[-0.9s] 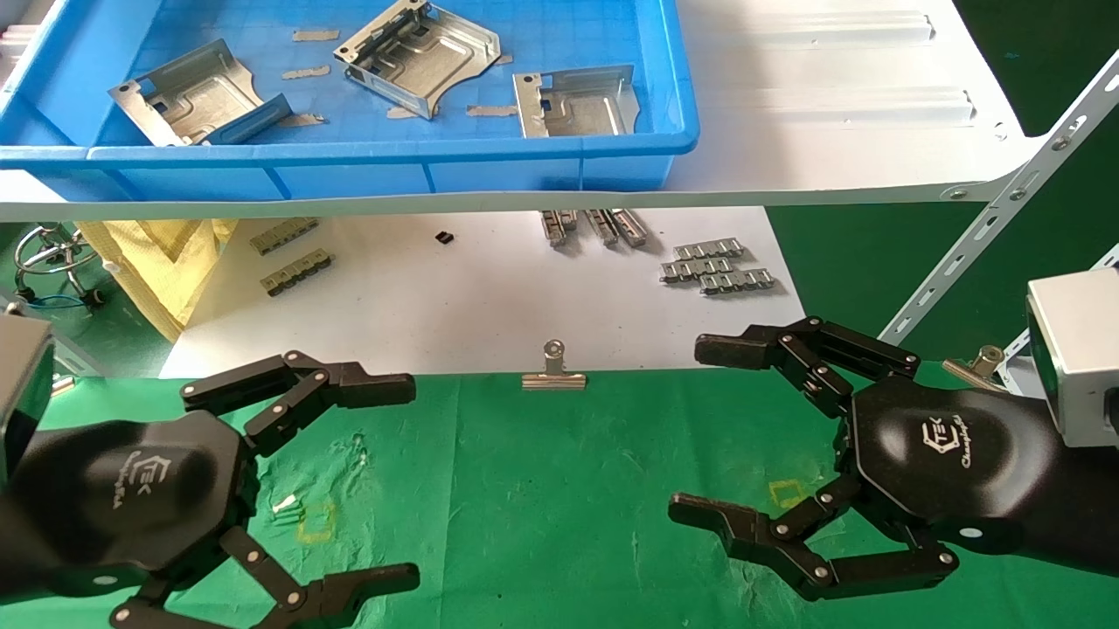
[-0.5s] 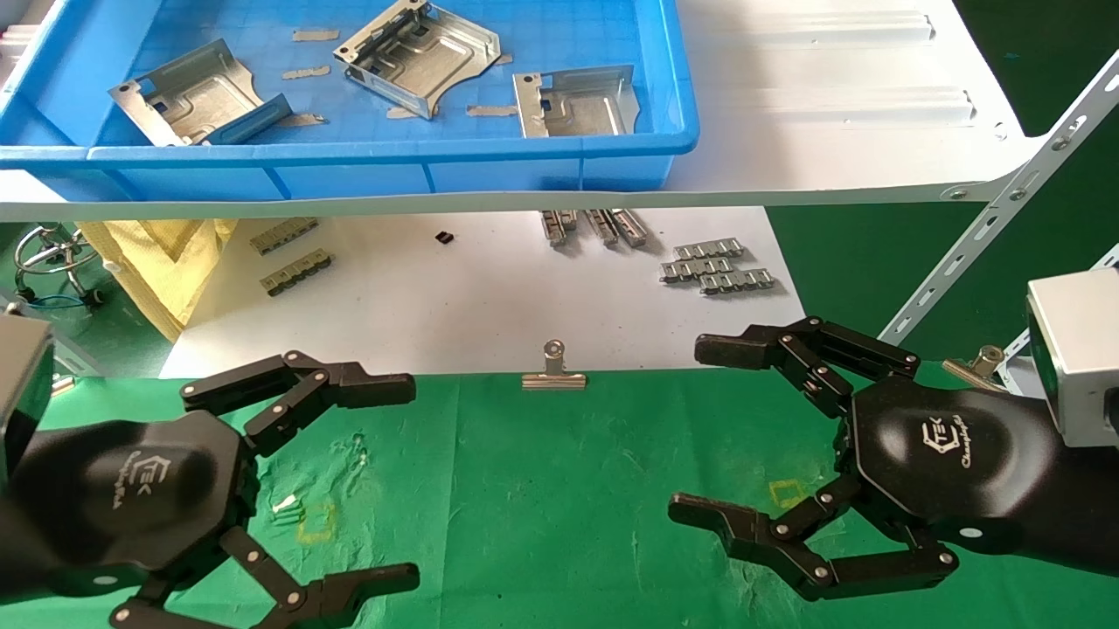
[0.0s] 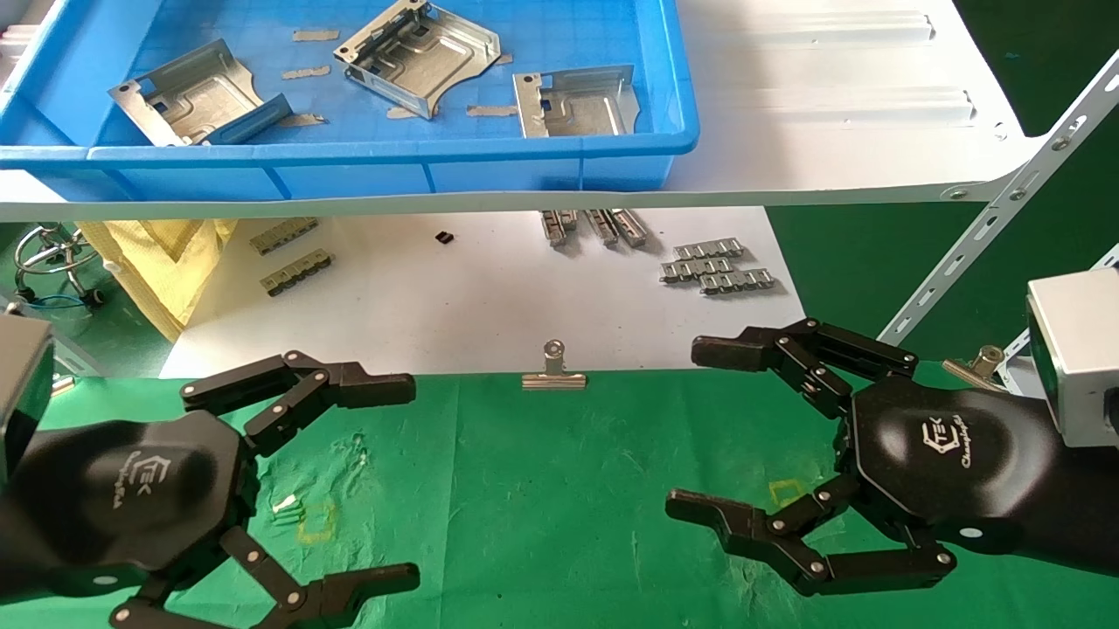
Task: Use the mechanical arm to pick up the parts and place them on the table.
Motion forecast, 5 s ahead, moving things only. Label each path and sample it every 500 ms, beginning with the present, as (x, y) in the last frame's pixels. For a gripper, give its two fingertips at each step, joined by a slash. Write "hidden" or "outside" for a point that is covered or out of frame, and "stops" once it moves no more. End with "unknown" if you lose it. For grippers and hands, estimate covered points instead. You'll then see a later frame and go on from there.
silver sheet-metal bracket: (418, 56) (418, 56) (418, 56) (418, 56) (418, 56) (418, 56) (417, 33) (416, 9) (416, 52) (366, 259) (307, 468)
robot's left gripper: (375, 589)/(382, 432) (375, 589)/(382, 432) (378, 374)/(360, 255) (413, 46)/outside (410, 50)/(351, 4) (399, 73)/(350, 38) (387, 67)/(359, 45) (386, 12)/(376, 3) (379, 4)/outside (304, 233)/(300, 215) (278, 467)/(280, 453)
robot's right gripper: (625, 503)/(645, 358) (615, 482)/(632, 370) (607, 445)/(615, 396) (607, 425)/(609, 414) (607, 423)/(608, 416) (607, 423)/(608, 416) (607, 423)/(608, 416) (606, 431)/(610, 408) (609, 461)/(621, 384) (621, 494)/(640, 363) (627, 506)/(647, 356)

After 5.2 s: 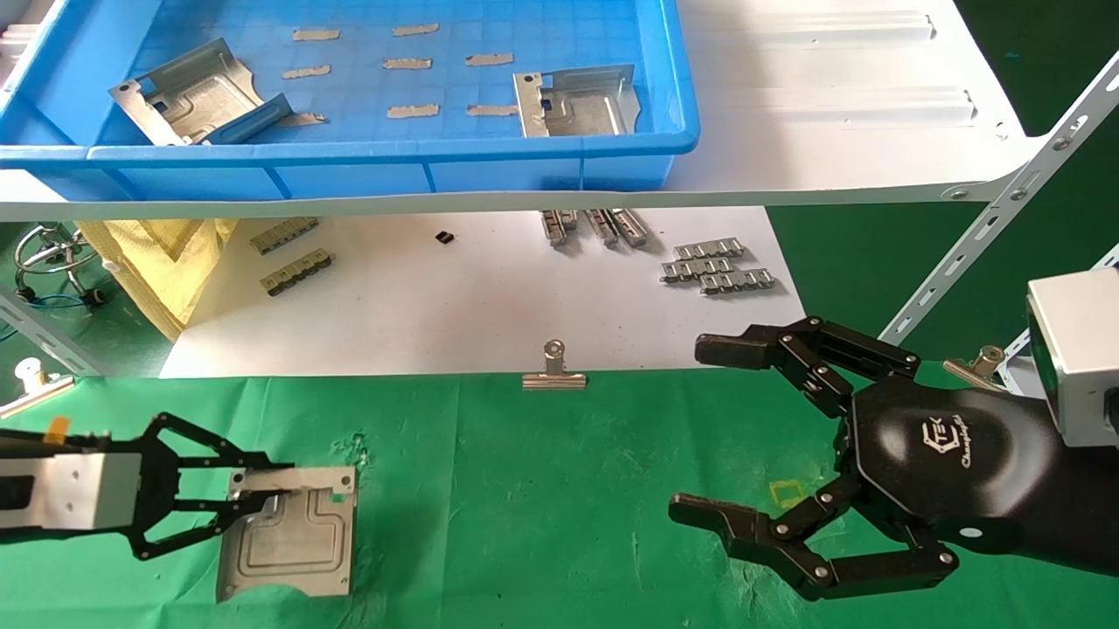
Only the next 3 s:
robot's left gripper: (274, 491)/(276, 478) (289, 500)/(291, 486) (289, 484)/(290, 454) (288, 491)/(280, 430) (308, 493)/(298, 411) (339, 490)/(329, 396) (360, 504)/(354, 394)

